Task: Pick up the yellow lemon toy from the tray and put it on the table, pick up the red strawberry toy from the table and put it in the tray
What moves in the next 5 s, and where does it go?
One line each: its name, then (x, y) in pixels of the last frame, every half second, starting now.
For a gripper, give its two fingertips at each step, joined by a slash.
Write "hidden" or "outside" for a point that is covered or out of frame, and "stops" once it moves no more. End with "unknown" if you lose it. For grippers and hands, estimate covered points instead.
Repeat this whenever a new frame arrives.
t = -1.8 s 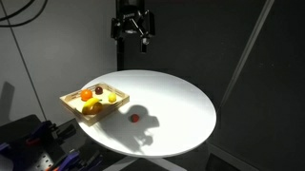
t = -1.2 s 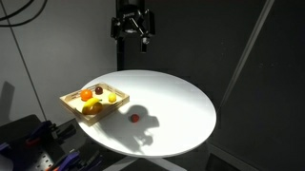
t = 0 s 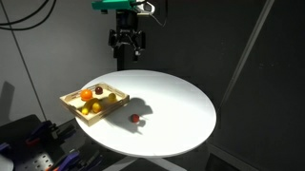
gripper: (134, 62)/(117, 59) (132, 65)/(115, 62) (128, 72)/(112, 69) (126, 79)/(111, 76) (121, 82)/(109, 78) (121, 82)/(109, 78) (121, 83)/(109, 78) (120, 83)/(107, 80) (121, 85)/(107, 82) (120, 85)/(106, 83) (119, 87)/(106, 84)

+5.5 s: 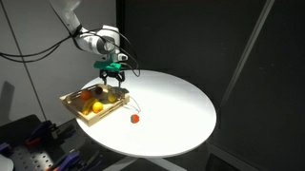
gripper: (119, 87)/(106, 85) (119, 88)/(106, 86) (117, 91)/(104, 88) (117, 92)/(104, 90) (117, 94)/(105, 91) stops

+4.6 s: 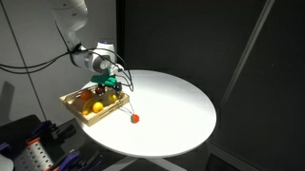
yellow lemon toy: (112, 97) (112, 97) (112, 97) (111, 97) (109, 97) (109, 94) (110, 89) (115, 86) (122, 88) (128, 91) (130, 96)
gripper: (117, 95)/(105, 93) (117, 96)/(105, 94) (117, 97)/(105, 94) (116, 98)/(107, 96) (114, 98)/(106, 96) (113, 96)/(105, 94) (115, 89)/(107, 88) (120, 87)/(112, 85) (127, 88)/(119, 86) (133, 92)/(126, 89) (136, 96)/(128, 93)

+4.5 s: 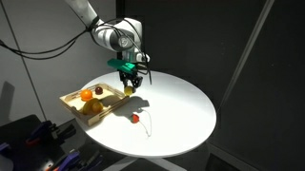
yellow lemon toy: (129, 91) (130, 96) (131, 101) (133, 105) (135, 107) (138, 105) (140, 103) (141, 105) (143, 108) (148, 109) (155, 111)
gripper: (134, 93)/(126, 89) (136, 97)/(128, 93) (136, 102)/(128, 99) (138, 107)/(131, 103) (139, 109)/(133, 105) (142, 106)/(136, 102) (144, 105)/(138, 101) (146, 107)/(139, 103) (148, 107)/(139, 101) (148, 106)/(138, 101) (147, 104)/(136, 98)

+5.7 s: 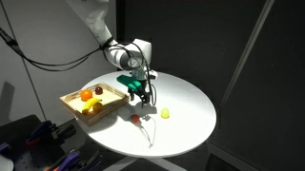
yellow lemon toy: (165, 113) (171, 113) (179, 113) (188, 114) (192, 114) (194, 114) stops
gripper: (143, 108)/(133, 101) (143, 113)/(134, 105) (141, 117)/(134, 108) (141, 118)/(134, 109) (141, 118)/(133, 109) (139, 120)/(132, 111) (139, 121)/(131, 112) (139, 122)/(131, 113) (137, 122)/(132, 116) (136, 120)/(132, 116) (134, 114)/(129, 110)

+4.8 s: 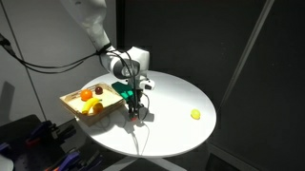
yellow lemon toy: (195, 114) (196, 114) (201, 114) (207, 113) (215, 113) (218, 133) hidden hidden hidden hidden hidden
red strawberry toy: (133, 117) (128, 110) (121, 105) (114, 101) (112, 102) (110, 101) (109, 96) (108, 93) (107, 94) stops
gripper: (134, 117)/(131, 113) (131, 110)/(126, 106) (123, 105)/(117, 101) (117, 101)/(111, 99) (114, 102)/(108, 100) (112, 101)/(107, 99) (111, 95)/(106, 92) (110, 92)/(105, 90) (108, 92)/(103, 90) (110, 93)/(101, 89) (108, 96)/(98, 90)

